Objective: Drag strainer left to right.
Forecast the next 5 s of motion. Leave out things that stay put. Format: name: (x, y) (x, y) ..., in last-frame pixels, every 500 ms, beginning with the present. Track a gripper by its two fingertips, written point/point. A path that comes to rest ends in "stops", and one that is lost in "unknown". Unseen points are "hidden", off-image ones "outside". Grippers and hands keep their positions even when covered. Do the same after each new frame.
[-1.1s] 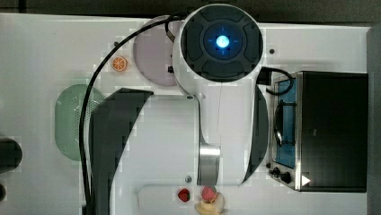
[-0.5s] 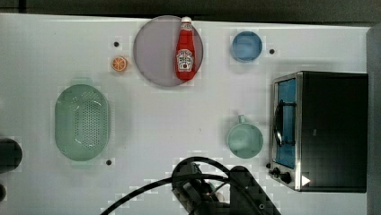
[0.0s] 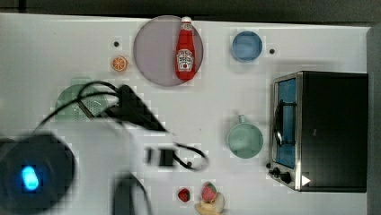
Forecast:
green oval strainer: (83, 122) (83, 122) (83, 122) (83, 122) (83, 122) (89, 125) (102, 127) (115, 127) (143, 132) (173, 130) (196, 128)
gripper: (157, 157)/(130, 123) (97, 161)/(82, 133) (66, 155)/(59, 127) (85, 147)/(84, 122) (103, 134)/(103, 110) (109, 138)/(109, 114) (117, 139)/(119, 116) (136, 139)/(138, 115) (160, 142)/(162, 119) (190, 136)/(192, 113) (216, 138)/(218, 114)

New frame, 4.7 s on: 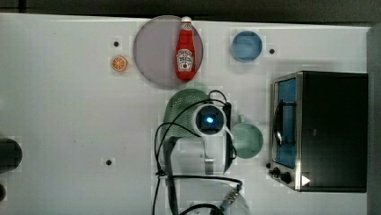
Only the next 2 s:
green oval strainer: (190, 127) (200, 129) (206, 130) stops
gripper: (206, 136)/(208, 113) (220, 139)/(221, 116) (216, 142)/(213, 119) (218, 141)/(210, 113) (220, 152)/(203, 114)

